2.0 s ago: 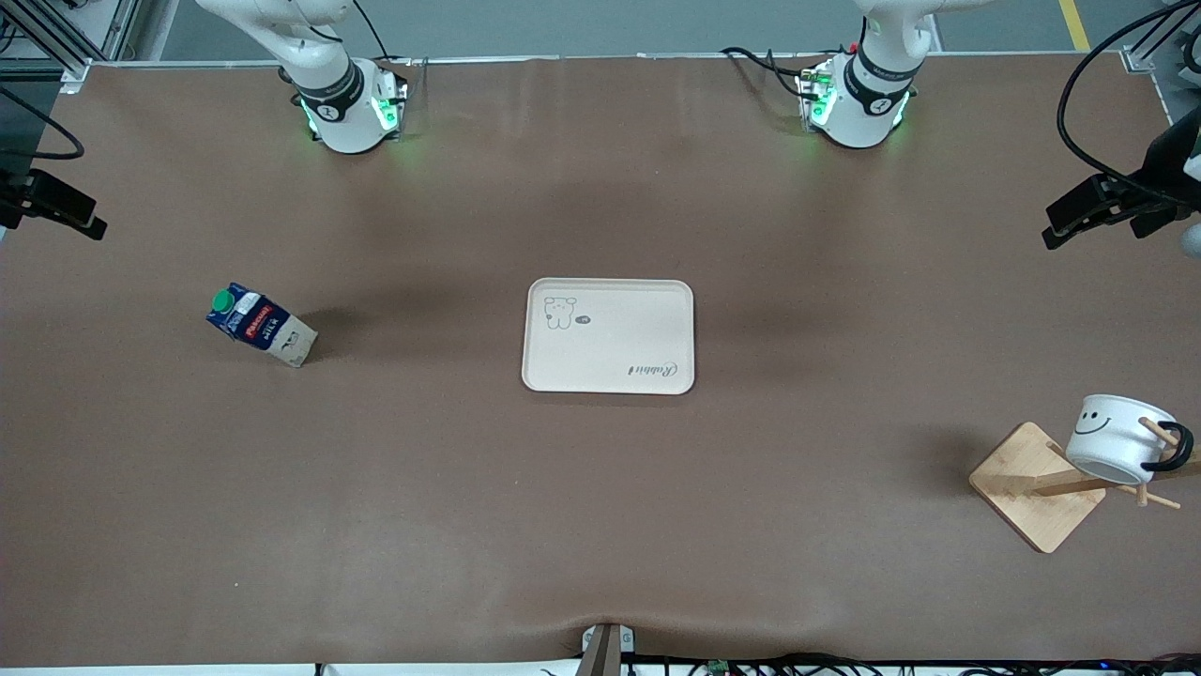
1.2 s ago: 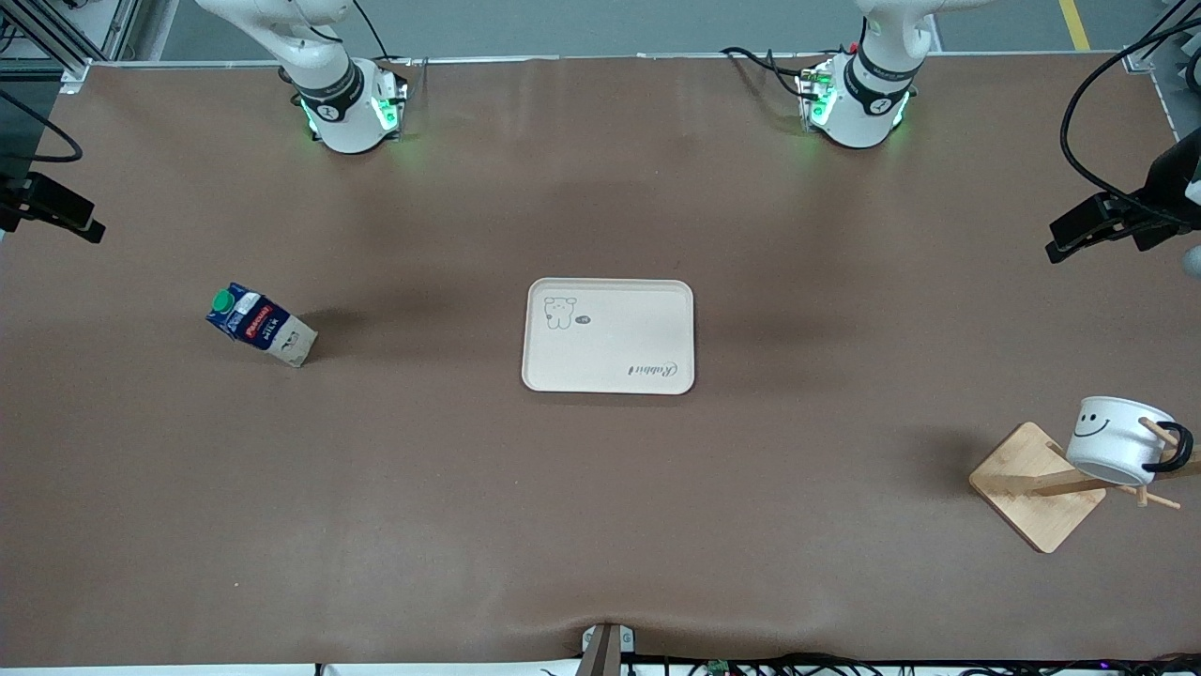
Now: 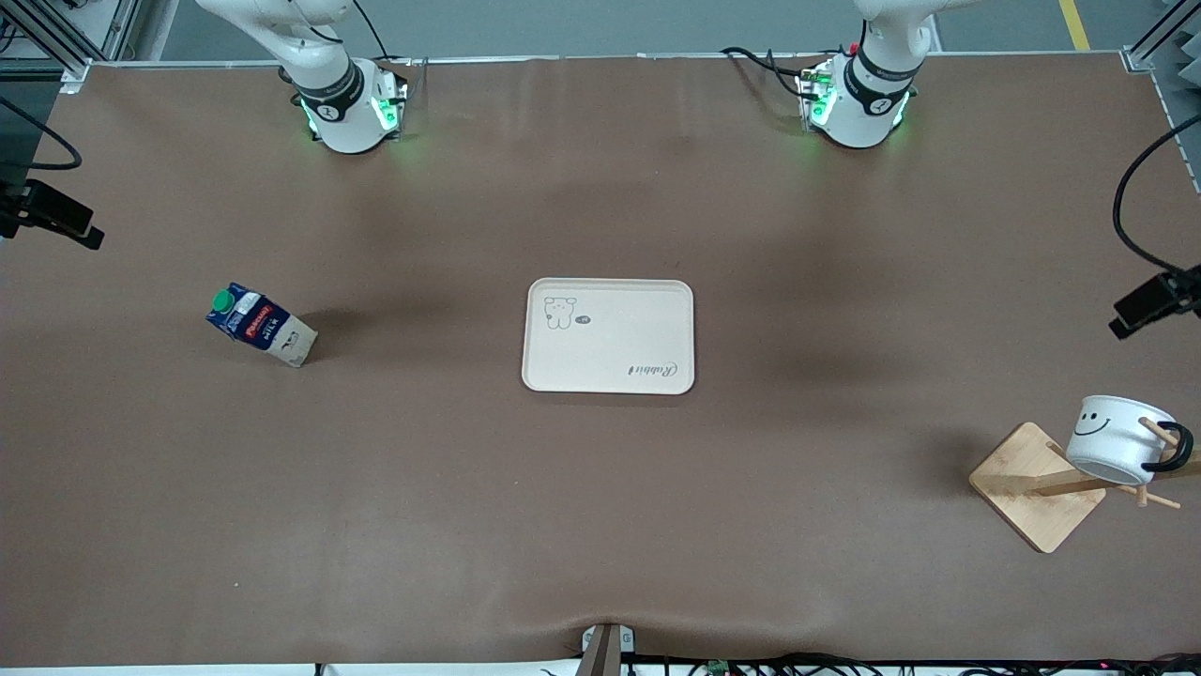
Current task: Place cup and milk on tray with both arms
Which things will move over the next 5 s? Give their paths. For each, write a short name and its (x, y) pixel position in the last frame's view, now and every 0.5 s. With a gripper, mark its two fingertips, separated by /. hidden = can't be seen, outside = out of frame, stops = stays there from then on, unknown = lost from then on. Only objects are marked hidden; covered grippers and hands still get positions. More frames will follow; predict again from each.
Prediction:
white smiley mug: (1124, 439) (1124, 440) (1124, 439) (1124, 439) (1124, 439) (1125, 441) (1126, 443) (1119, 444) (1113, 445) (1057, 428) (893, 395)
robot's left gripper: (1119, 333)/(1193, 314) (1105, 380)/(1160, 357) (1098, 393)/(1149, 369) (1097, 403)/(1143, 382) (1081, 417)/(1113, 403) (1079, 416)/(1096, 410) (1070, 418)/(1075, 416) (1062, 422)/(1067, 421) (1065, 416)/(1070, 416) (1020, 395)/(1025, 395) (855, 367)/(859, 366)
robot's right gripper: (18, 231)/(97, 242) (15, 235)/(93, 247) (14, 238)/(92, 250) (15, 239)/(93, 251) (13, 245)/(91, 257) (24, 260)/(100, 272) (46, 270)/(120, 281) (58, 273)/(133, 281) (67, 274)/(142, 281) (88, 275)/(163, 279) (99, 289)/(170, 296)

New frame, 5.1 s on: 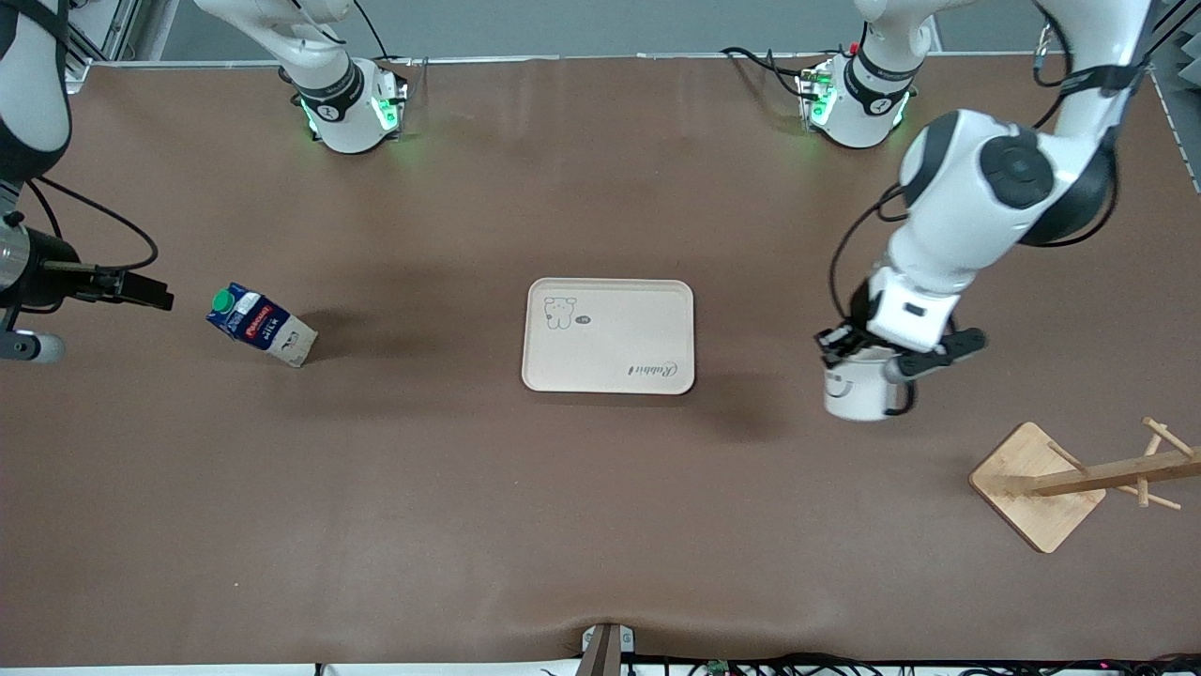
white smiley mug: (863, 389) (754, 357) (670, 329) (661, 310) (660, 300) stops
blue and white milk carton: (263, 325) (263, 325) (263, 325) (263, 325) (263, 325) (263, 325) (263, 325) (259, 322) (252, 317) (280, 315) (358, 318)
robot's left gripper: (826, 362)/(830, 360) (683, 334)/(687, 332) (639, 315)/(642, 313) (636, 295)/(640, 293) (630, 291)/(635, 288) (616, 320)/(649, 300) (700, 390)/(744, 361) (810, 407)/(859, 373) (932, 379)/(996, 351) (1012, 321)/(1091, 299) (1064, 251)/(1146, 234)
robot's right gripper: (97, 295)/(167, 302) (110, 303)/(176, 311) (138, 297)/(202, 304) (160, 299)/(221, 310) (178, 289)/(237, 303) (200, 300)/(253, 315) (206, 292)/(254, 314) (233, 294)/(260, 309) (213, 285)/(244, 301) (226, 295)/(260, 306) (298, 308)/(335, 313)

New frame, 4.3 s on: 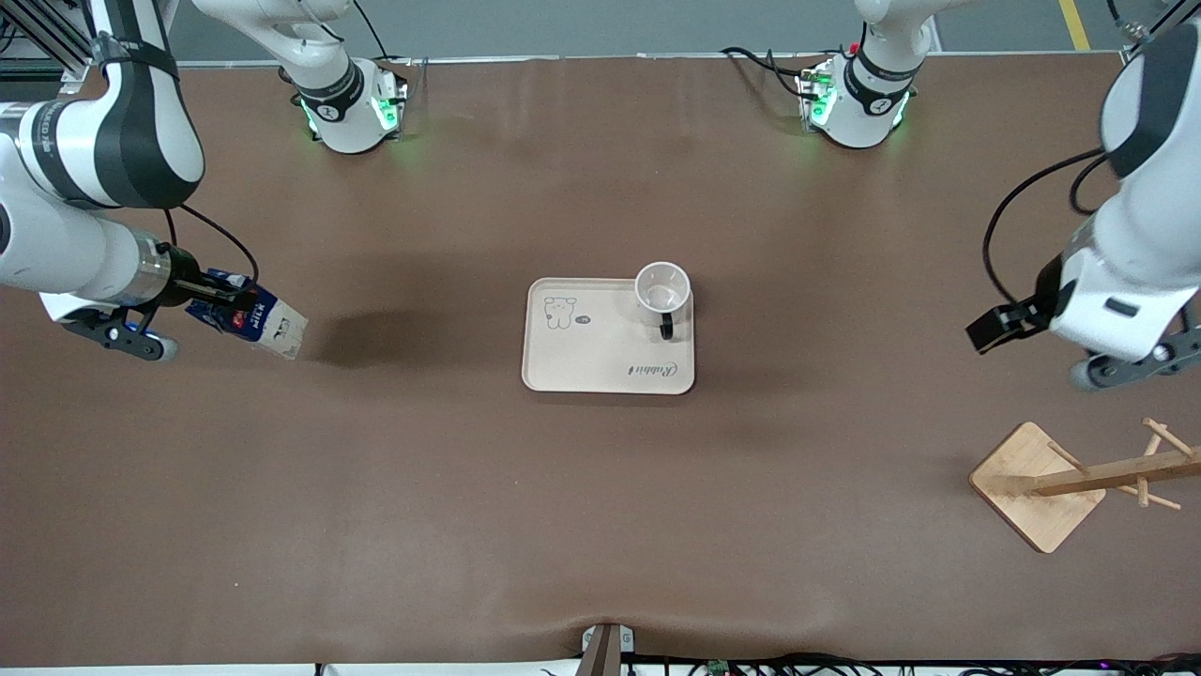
blue and white milk carton: (248, 314) (326, 316) (404, 319) (490, 317) (551, 314) stops
robot's left gripper: (979, 347)/(1052, 324) (1055, 277)/(1138, 257) (1057, 242)/(1138, 225) (1024, 244)/(1105, 233) (1013, 241)/(1095, 232) (1014, 241)/(1096, 232) (1017, 261)/(1094, 250) (1087, 266)/(1162, 247) (1039, 291)/(1112, 272) (1009, 283)/(1085, 268) (1010, 265)/(1088, 251)
robot's right gripper: (215, 286)/(248, 298) (259, 303)/(296, 310) (347, 310)/(383, 314) (476, 285)/(511, 289) (532, 281)/(566, 284) (520, 305)/(554, 307) (527, 307)/(560, 309) (515, 306)/(570, 309) (514, 308)/(569, 312) (502, 299)/(561, 303) (438, 318)/(502, 324)

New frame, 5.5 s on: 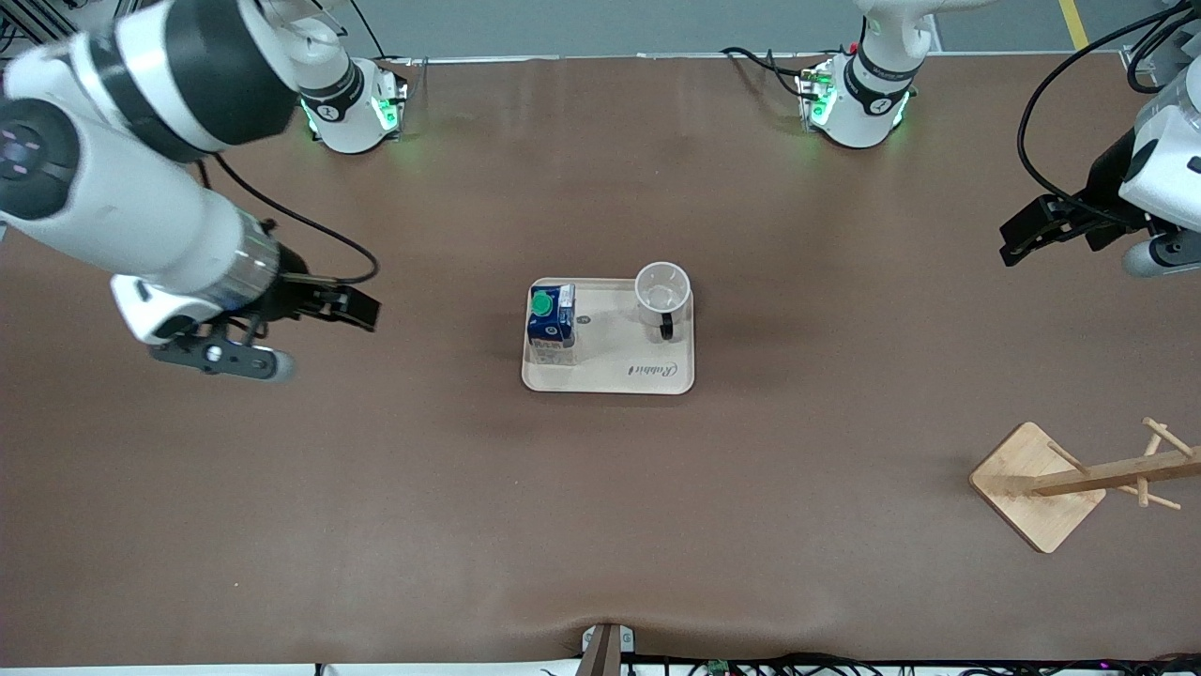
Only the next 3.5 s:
robot's right gripper: (303, 313)/(372, 324) (178, 298)/(252, 304) (129, 225)/(207, 229) (63, 225)/(140, 220) (30, 216)/(112, 213) (36, 214)/(115, 217) (14, 210)/(96, 214) (10, 212)/(91, 218)

